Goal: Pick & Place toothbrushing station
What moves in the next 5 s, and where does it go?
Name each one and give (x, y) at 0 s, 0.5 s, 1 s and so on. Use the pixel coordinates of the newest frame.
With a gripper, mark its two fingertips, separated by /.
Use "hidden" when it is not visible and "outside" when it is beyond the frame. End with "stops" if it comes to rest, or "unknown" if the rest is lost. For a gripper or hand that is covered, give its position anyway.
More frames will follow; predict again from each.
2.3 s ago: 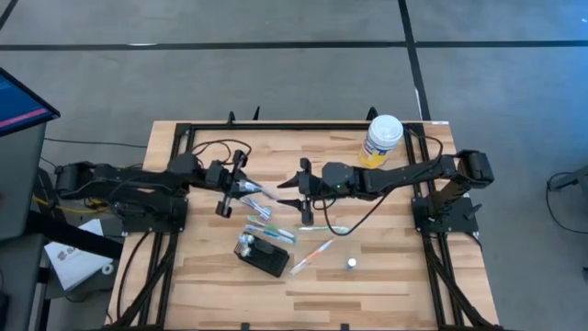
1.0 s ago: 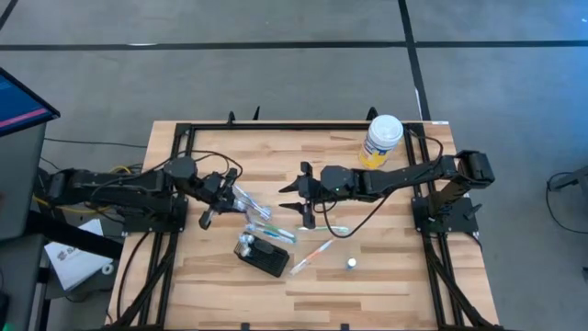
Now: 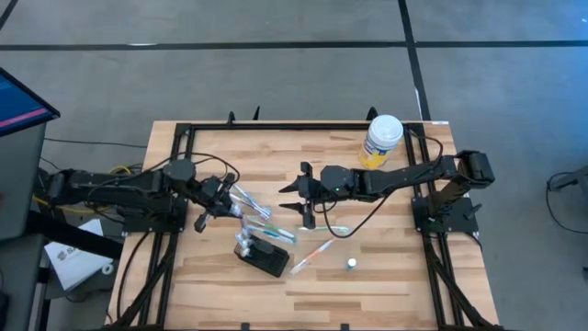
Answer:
purple wrapped toothbrush: (242, 222) (244, 230) (247, 233) stops
robot's left gripper: (243, 217)/(243, 217) (245, 225)/(245, 225) (249, 228)/(248, 229) (248, 231)/(248, 231) (249, 230)/(249, 231) (247, 231)/(247, 232) (252, 224)/(249, 228) (252, 223)/(248, 231) (247, 218)/(243, 227) (244, 209)/(240, 218) (245, 201)/(242, 211)
robot's right gripper: (279, 205)/(279, 193) (279, 205)/(279, 193) (279, 205)/(279, 193) (279, 205)/(279, 193) (280, 205)/(280, 194) (280, 205)/(280, 194) (280, 205)/(280, 194) (280, 205)/(280, 194) (281, 206)/(281, 195) (293, 211)/(293, 201) (319, 219)/(319, 211)

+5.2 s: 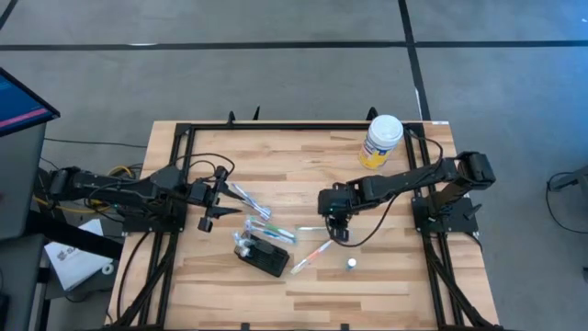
green wrapped toothbrush: (323, 229) (323, 229) (323, 229) (323, 229) (323, 229) (324, 232) (319, 227) (306, 212) (302, 200) (298, 197) (294, 194)
robot's left gripper: (245, 201)/(242, 211) (245, 201)/(242, 211) (245, 201)/(242, 211) (245, 201)/(242, 211) (245, 201)/(242, 211) (245, 201)/(242, 211) (243, 199)/(241, 209) (242, 190)/(239, 199) (251, 178)/(249, 186) (274, 178)/(272, 186) (279, 183)/(277, 191)
robot's right gripper: (329, 223)/(329, 214) (339, 227)/(340, 219) (342, 229)/(344, 221) (350, 235)/(351, 227) (349, 234)/(350, 227) (350, 230)/(350, 230) (348, 211)/(348, 211) (328, 183)/(328, 183) (308, 178)/(308, 178) (300, 177)/(300, 177) (295, 173)/(295, 173)

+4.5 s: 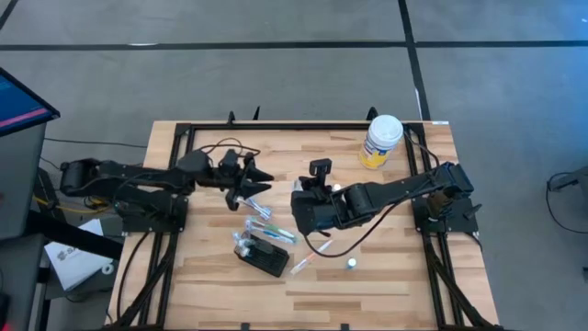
green wrapped toothbrush: (298, 197) (294, 194) (291, 192) (290, 189) stops
robot's left gripper: (274, 178)/(272, 186) (279, 183)/(277, 191) (281, 179)/(280, 188) (290, 180)/(289, 189) (298, 185)/(297, 188) stops
robot's right gripper: (300, 177)/(300, 177) (295, 173)/(295, 173) (293, 169)/(293, 169) (293, 166)/(293, 166) (293, 166)/(293, 166) (291, 171)/(291, 170) (293, 172)/(296, 161) (305, 175)/(311, 163) (303, 182)/(308, 174) (295, 191)/(298, 184) (291, 188)/(293, 181)

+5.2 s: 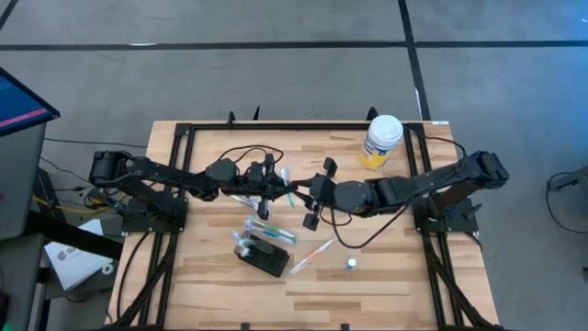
green wrapped toothbrush: (288, 188) (288, 187) (288, 187) (287, 188) (286, 189) (283, 204) (287, 230) (285, 239) (283, 247) (279, 253) (275, 255)
robot's left gripper: (298, 187)/(297, 188) (297, 187)/(297, 187) (297, 187)/(297, 188) (298, 186)/(297, 188) (286, 187)/(285, 193) (264, 188)/(263, 193) stops
robot's right gripper: (290, 188)/(292, 182) (281, 188)/(284, 181) (280, 185)/(282, 179) (280, 183)/(281, 183) (280, 184)/(280, 184) (275, 201)/(275, 201) (282, 229)/(282, 229) (278, 239)/(278, 239) (281, 250)/(281, 250) (270, 251)/(270, 251) (271, 256)/(271, 256)

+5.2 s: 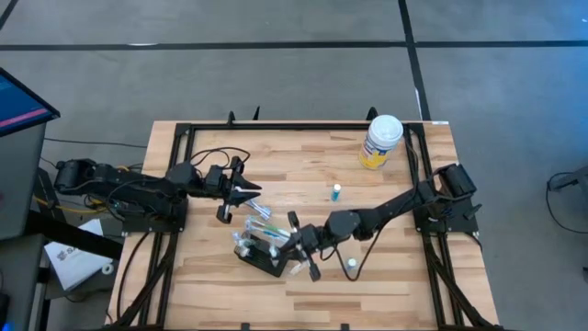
green wrapped toothbrush: (274, 256) (272, 257) (271, 258) (271, 259) (270, 259) (270, 258) (270, 261) (270, 265) (275, 268) stops
robot's right gripper: (272, 258)/(272, 258) (269, 259)/(269, 259) (268, 263)/(268, 263) (268, 262)/(267, 262) (267, 262)/(267, 261) (268, 262)/(267, 258) (272, 263)/(270, 255) (278, 260)/(275, 249) (299, 256)/(297, 248) (310, 258)/(308, 250) (324, 253)/(323, 246)

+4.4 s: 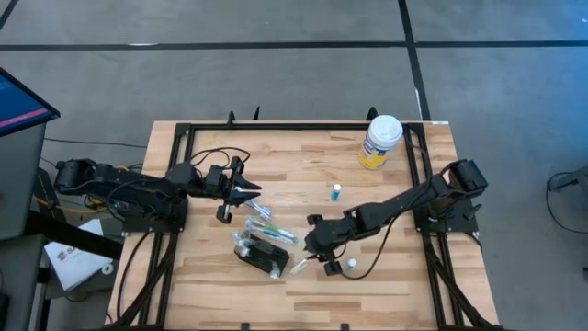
orange wrapped toothbrush: (312, 257) (312, 257) (312, 257) (312, 257) (312, 256) (310, 253) (310, 250) (315, 241) (315, 232) (301, 218) (288, 203)
teal tube with white cap: (351, 264) (351, 264) (351, 264) (352, 264) (357, 267) (365, 274) stops
robot's right gripper: (307, 258)/(305, 251) (322, 254)/(320, 247) (327, 250)/(326, 243) (327, 248)/(326, 241) (327, 249)/(326, 242) (327, 247)/(327, 245) (330, 247)/(330, 247) (339, 246)/(339, 245) (338, 229)/(338, 229) (315, 219)/(315, 219) (301, 207)/(301, 207)

